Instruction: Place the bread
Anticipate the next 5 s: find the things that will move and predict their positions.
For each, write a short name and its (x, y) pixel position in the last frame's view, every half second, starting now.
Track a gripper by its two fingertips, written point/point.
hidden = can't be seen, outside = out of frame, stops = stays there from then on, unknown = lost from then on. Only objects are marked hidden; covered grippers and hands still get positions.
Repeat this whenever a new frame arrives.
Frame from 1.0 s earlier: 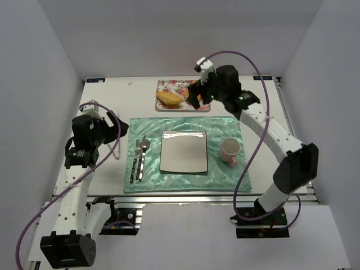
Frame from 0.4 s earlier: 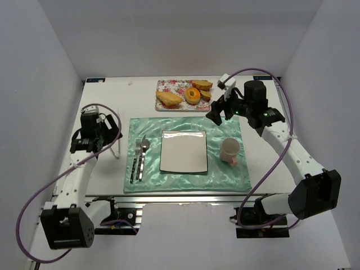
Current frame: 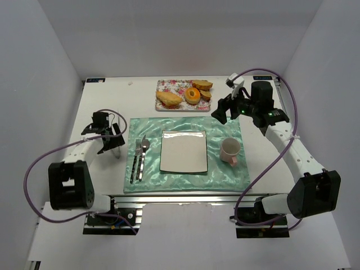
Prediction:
metal tongs: (113, 134) (113, 134) (116, 129) (133, 109) (161, 101) (173, 95) (175, 96) (177, 99) (178, 99) (178, 98) (172, 104)
robot's left gripper: (103, 151)/(120, 145) (107, 145)/(122, 140) (113, 139)/(115, 139) (131, 118)/(134, 117) (160, 107)/(165, 105) (171, 97)/(178, 95) (169, 103)/(176, 102) (171, 105)/(178, 104) (173, 106)/(179, 105) (176, 103)/(179, 102) (170, 107)/(173, 106)
robot's right gripper: (212, 114)/(224, 103) (213, 113)/(225, 104) (213, 113)/(226, 103) (214, 112)/(226, 103) (216, 111)/(228, 102) (219, 110)/(231, 102) stops

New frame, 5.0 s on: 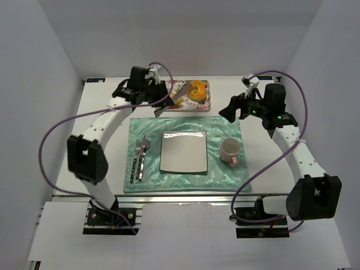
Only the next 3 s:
orange bagel: (197, 91) (189, 145) (186, 156) stops
metal tongs: (173, 100) (162, 147) (163, 153) (142, 137) (102, 139) stops
robot's left gripper: (171, 105)/(174, 104) (157, 152)/(160, 152) (153, 157)/(160, 159) (140, 141)/(143, 141) (102, 147)/(106, 146) (96, 148)/(110, 143) (88, 136)/(103, 127)

